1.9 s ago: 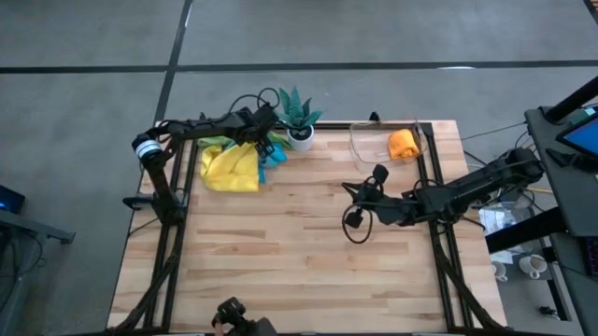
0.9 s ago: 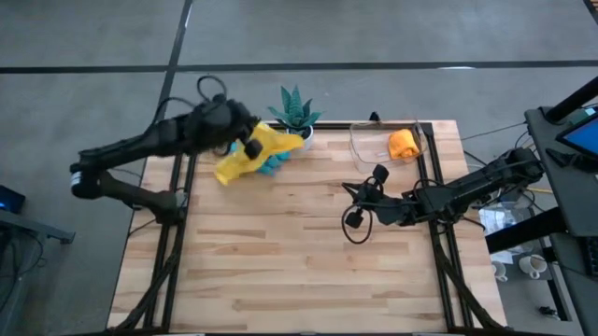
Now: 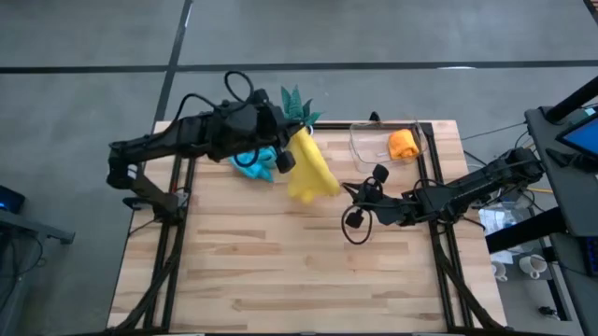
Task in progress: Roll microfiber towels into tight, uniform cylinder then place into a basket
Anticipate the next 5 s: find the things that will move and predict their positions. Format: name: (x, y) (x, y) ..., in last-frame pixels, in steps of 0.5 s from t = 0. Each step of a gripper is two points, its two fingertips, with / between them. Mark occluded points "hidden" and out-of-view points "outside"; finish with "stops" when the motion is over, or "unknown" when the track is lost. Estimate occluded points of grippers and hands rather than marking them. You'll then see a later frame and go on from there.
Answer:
yellow microfiber towel: (308, 168) (296, 194) (292, 200) (298, 203) (296, 208) (293, 212) (293, 212) (296, 210) (303, 210) (314, 182) (318, 154)
robot's left gripper: (304, 123)/(304, 123) (292, 169)/(292, 169) (304, 161)/(304, 161) (302, 187)/(302, 187) (301, 188)/(301, 188) (301, 188)/(301, 188) (301, 187)/(301, 187) (301, 183)/(301, 183) (297, 186)/(297, 186) (289, 156)/(289, 156) (288, 126)/(288, 126)
robot's right gripper: (343, 184)/(343, 184) (342, 184)/(347, 176) (326, 211)/(328, 198) (322, 208)/(324, 196) (320, 222)/(320, 209) (314, 221)/(314, 209) (314, 221)/(313, 212) (316, 222)/(316, 221) (335, 200)/(335, 200) (354, 167)/(354, 167) (361, 137)/(361, 137)

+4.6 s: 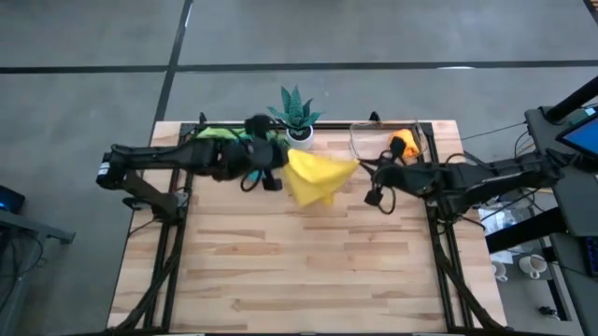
yellow microfiber towel: (317, 175) (319, 149) (314, 148) (318, 144) (320, 146) (317, 155) (317, 189) (311, 214) stops
robot's left gripper: (289, 146)/(289, 146) (284, 125)/(284, 125) (277, 116)/(277, 116) (277, 102)/(277, 102) (272, 83)/(272, 83) (284, 146)/(284, 146) (278, 201)/(278, 201) (276, 230)/(276, 230) (288, 249)/(288, 249) stops
robot's right gripper: (357, 161)/(357, 161) (362, 132)/(362, 132) (367, 122)/(367, 122) (370, 121)/(370, 121) (375, 111)/(375, 111) (368, 159)/(368, 159) (370, 210)/(370, 210) (370, 241)/(370, 241) (366, 245)/(366, 245) (352, 254)/(354, 243) (345, 252)/(348, 241)

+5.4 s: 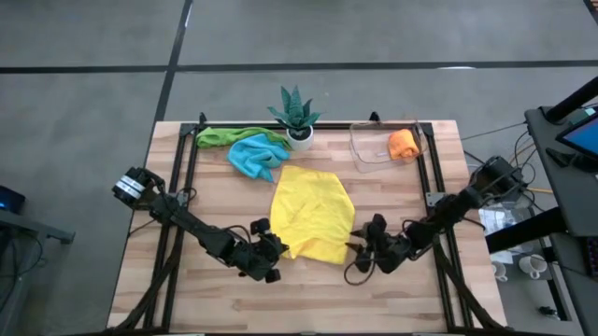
yellow microfiber towel: (312, 215) (312, 215) (312, 215) (312, 215) (312, 214) (314, 213) (300, 203) (263, 181) (243, 163) (292, 161) (317, 180)
robot's left gripper: (289, 247)/(289, 247) (289, 247)/(289, 247) (289, 247)/(289, 247) (289, 247)/(289, 247) (289, 247)/(289, 247) (286, 232)/(286, 232) (287, 239)/(287, 239) (264, 155)/(264, 155) (254, 106)/(254, 106) (305, 112)/(305, 112) (313, 145)/(313, 145)
robot's right gripper: (346, 243)/(350, 234) (343, 247)/(347, 242) (342, 250)/(347, 246) (342, 248)/(345, 245) (343, 247)/(343, 247) (350, 241)/(350, 240) (358, 244)/(358, 244) (381, 165)/(381, 165) (388, 129)/(388, 129) (377, 142)/(378, 141) (361, 182)/(364, 170)

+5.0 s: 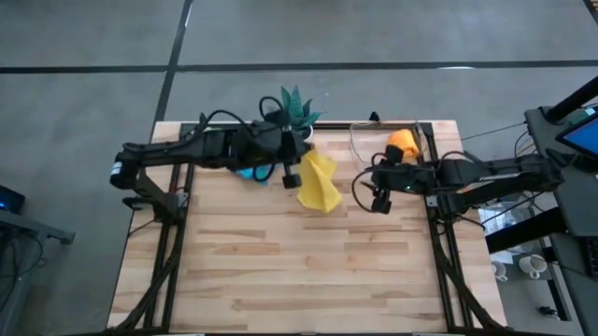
yellow microfiber towel: (317, 180) (311, 201) (312, 202) (312, 204) (312, 205) (312, 205) (312, 205) (315, 186) (309, 165) (317, 134) (318, 158)
robot's left gripper: (313, 145)/(313, 145) (314, 176)/(314, 176) (314, 177)/(314, 177) (314, 177)/(314, 177) (314, 177)/(314, 177) (314, 177)/(314, 177) (314, 177)/(314, 177) (298, 149)/(298, 149) (293, 114)/(293, 114) (283, 91)/(283, 91) (281, 135)/(281, 135)
robot's right gripper: (361, 182)/(364, 170) (344, 194)/(345, 181) (341, 203)/(341, 190) (338, 211)/(338, 198) (335, 212)/(335, 200) (334, 206)/(334, 197) (333, 201)/(333, 201) (356, 164)/(356, 164) (360, 139)/(360, 139) (371, 118)/(371, 118) (367, 155)/(367, 155)

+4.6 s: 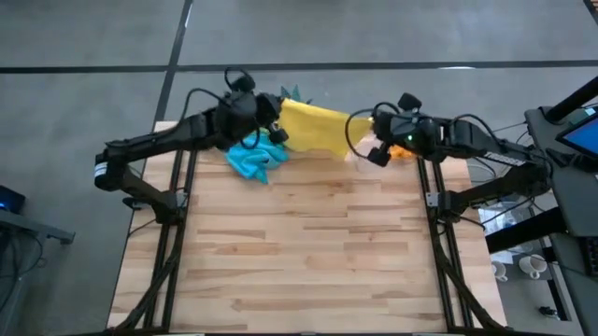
yellow microfiber towel: (320, 128) (318, 166) (317, 186) (316, 170) (316, 150) (317, 168) (315, 214) (318, 224) (316, 217) (315, 212) (318, 223)
robot's left gripper: (283, 96)/(283, 96) (281, 147)/(281, 147) (276, 191)/(276, 191) (273, 144)/(273, 144) (269, 92)/(269, 92) (271, 178)/(271, 178) (271, 231)/(271, 231) (281, 245)/(281, 245) (272, 213)/(272, 213) (273, 214)/(273, 214) (276, 243)/(276, 243)
robot's right gripper: (372, 123)/(372, 123) (366, 164)/(366, 163) (362, 206)/(362, 206) (374, 156)/(374, 156) (385, 117)/(385, 116) (372, 189)/(372, 189) (366, 251)/(366, 251) (369, 259)/(369, 259) (366, 219)/(366, 219) (365, 218)/(365, 218) (369, 264)/(369, 264)

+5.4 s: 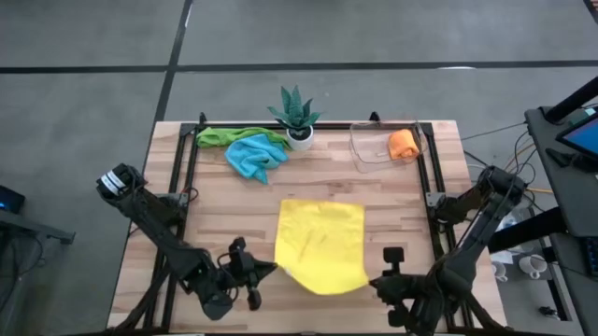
yellow microfiber towel: (321, 245) (321, 238) (321, 233) (321, 233) (321, 232) (321, 232) (321, 232) (319, 228) stops
robot's left gripper: (277, 266)/(277, 266) (278, 241)/(278, 241) (274, 217)/(274, 217) (272, 205)/(272, 205) (296, 204)/(296, 204) (296, 211)/(296, 211) (291, 210)/(291, 210) (285, 201)/(285, 201) (285, 198)/(285, 198) (284, 199)/(287, 206) (284, 202)/(286, 209)
robot's right gripper: (371, 283)/(371, 282) (376, 253)/(376, 253) (373, 232)/(373, 232) (371, 227)/(371, 227) (368, 227)/(368, 227) (367, 222)/(367, 222) (366, 214)/(366, 213) stops

